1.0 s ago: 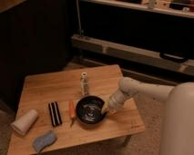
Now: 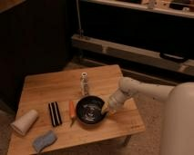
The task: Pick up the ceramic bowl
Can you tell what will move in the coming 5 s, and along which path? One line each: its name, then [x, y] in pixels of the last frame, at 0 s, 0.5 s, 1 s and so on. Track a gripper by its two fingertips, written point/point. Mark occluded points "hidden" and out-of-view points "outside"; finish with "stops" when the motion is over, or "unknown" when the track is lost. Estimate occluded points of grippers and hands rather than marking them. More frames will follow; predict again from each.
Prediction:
robot's right gripper: [104, 113]/[105, 113] [104, 113]/[105, 113] [104, 113]/[105, 113] [104, 113]/[105, 113] [104, 113]/[105, 113] [104, 113]/[105, 113] [104, 113]/[105, 113] [104, 112]/[105, 113] [99, 111]/[110, 115] [97, 110]/[113, 115] [96, 109]/[113, 115]

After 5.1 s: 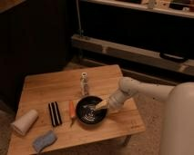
black ceramic bowl: [92, 111] [92, 111] [92, 111] [92, 111] [92, 111] [92, 111] [92, 111] [91, 111] [92, 110] [95, 109] [97, 106]
robot's right gripper: [96, 109]/[113, 115] [96, 109]/[113, 115] [97, 109]/[113, 115] [97, 109]/[113, 115] [97, 109]/[113, 115] [97, 109]/[113, 115] [97, 109]/[113, 115] [97, 109]/[113, 115] [101, 112]/[108, 114] [107, 112]/[108, 112] [109, 111]/[110, 111]

